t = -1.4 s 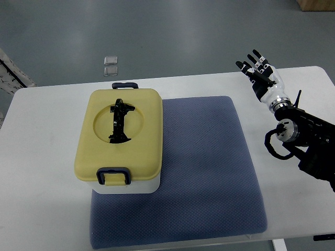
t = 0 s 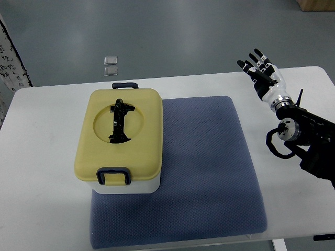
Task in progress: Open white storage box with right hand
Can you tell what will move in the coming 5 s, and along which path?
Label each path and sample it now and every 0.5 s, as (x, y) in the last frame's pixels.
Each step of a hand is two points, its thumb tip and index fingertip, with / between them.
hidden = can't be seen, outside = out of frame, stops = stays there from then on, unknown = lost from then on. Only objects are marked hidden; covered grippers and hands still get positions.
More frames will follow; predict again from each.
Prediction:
yellow lid with black handle: (119, 133) (119, 133) (119, 133) (119, 133) (119, 133) (119, 133) (119, 133) (121, 133) (123, 133) (129, 120) (154, 94)
five-fingered robot hand: (239, 62)/(256, 50) (213, 59)/(214, 34) (188, 55)/(172, 18) (163, 56)/(129, 11) (157, 107)/(106, 95) (140, 120)/(95, 118) (131, 122)/(110, 126) (131, 119)/(113, 124) (130, 115)/(115, 121) (136, 95)/(119, 99) (168, 66)/(150, 65)

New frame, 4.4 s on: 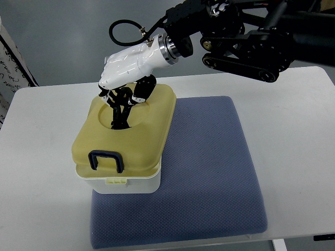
yellow lid with black handle: (125, 127) (148, 94) (180, 95) (194, 103) (200, 109) (207, 115) (203, 122) (204, 131) (206, 134) stops
five-fingered robot hand: (130, 102)/(114, 107) (161, 65)/(143, 65) (194, 68)/(177, 66) (214, 81)/(197, 78) (222, 90)/(207, 86) (227, 95)/(211, 91) (217, 105)/(203, 102) (214, 119)/(186, 102) (209, 120)/(181, 88) (215, 90)/(212, 56) (242, 63)/(257, 42)

